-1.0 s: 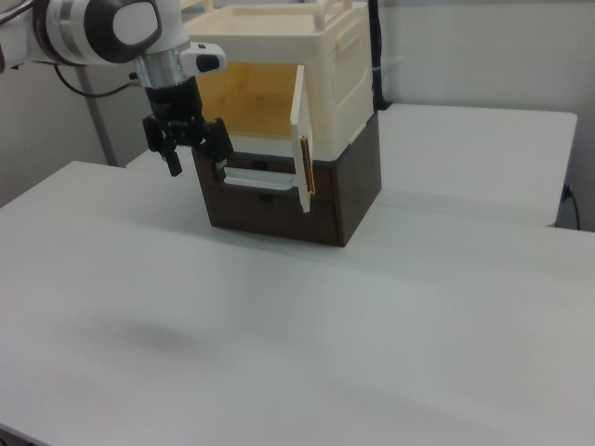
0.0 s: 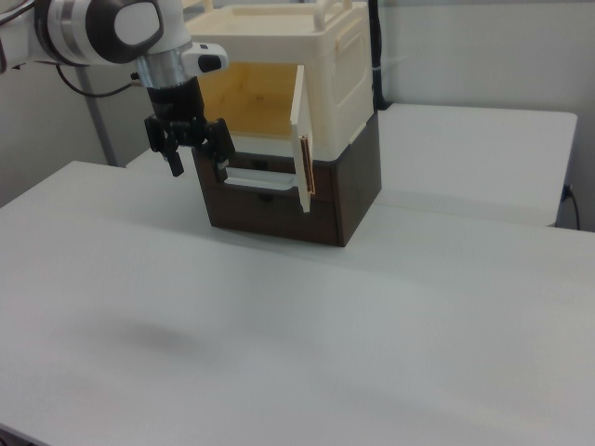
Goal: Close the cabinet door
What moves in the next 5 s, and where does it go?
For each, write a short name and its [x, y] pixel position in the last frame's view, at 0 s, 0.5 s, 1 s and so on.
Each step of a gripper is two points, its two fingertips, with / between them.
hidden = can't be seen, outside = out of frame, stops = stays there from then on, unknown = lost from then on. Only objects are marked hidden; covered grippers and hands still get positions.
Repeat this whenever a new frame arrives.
cream cabinet door with copper handle: [302, 135] [302, 135] [302, 135] [302, 135] [302, 135] [302, 135] [302, 135] [296, 132] [265, 118] [245, 108] [247, 105]
gripper: [223, 181]/[183, 175] [217, 184]/[190, 180] [204, 185]/[204, 185] [209, 172]/[208, 172] [238, 129]/[237, 129] [294, 105]/[293, 105] [328, 114]/[327, 114] [298, 110]/[297, 110] [250, 97]/[250, 97] [245, 90]/[245, 90] [251, 85]/[251, 85]

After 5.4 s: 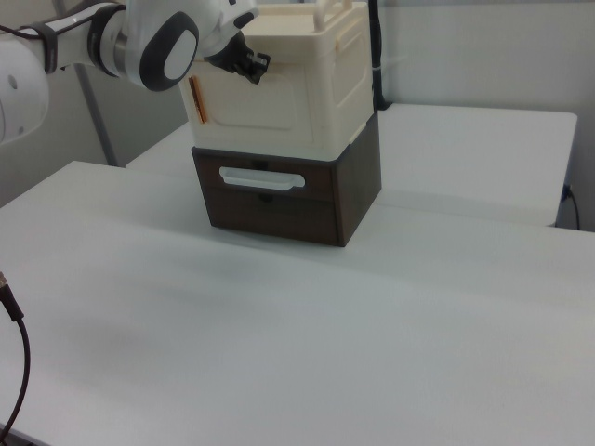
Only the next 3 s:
gripper: [257, 80]/[257, 80] [258, 79]/[258, 79] [260, 75]/[260, 75] [250, 124]/[250, 124] [225, 166]/[224, 166] [223, 179]/[210, 178] [239, 174]/[199, 171]

